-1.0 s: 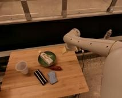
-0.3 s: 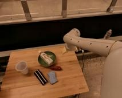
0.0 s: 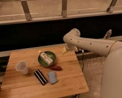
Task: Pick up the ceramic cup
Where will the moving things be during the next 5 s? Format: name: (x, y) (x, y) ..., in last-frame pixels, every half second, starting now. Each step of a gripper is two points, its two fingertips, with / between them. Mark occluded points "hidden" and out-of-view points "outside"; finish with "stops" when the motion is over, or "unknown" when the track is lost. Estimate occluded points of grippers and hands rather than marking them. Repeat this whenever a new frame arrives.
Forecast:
robot's right gripper: (63, 54)/(75, 51) (63, 54)/(75, 51) (63, 54)/(75, 51) (62, 54)/(74, 50) (53, 55)/(64, 50) (53, 55)/(65, 50) (49, 54)/(60, 48) (37, 54)/(48, 44) (28, 62)/(39, 49) (16, 67)/(26, 52) (15, 61)/(25, 49)

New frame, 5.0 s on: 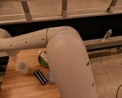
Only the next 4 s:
translucent white cup: (22, 67) (22, 67) (22, 67) (22, 67) (22, 67) (22, 67) (22, 67) (21, 67) (19, 61)
robot's right gripper: (15, 61)/(25, 49) (21, 62)/(31, 50) (21, 63)/(30, 51) (16, 63)/(25, 51) (16, 65)/(26, 53) (20, 67)/(29, 57) (23, 65)/(27, 61) (24, 63)/(25, 63) (21, 58)/(22, 57)

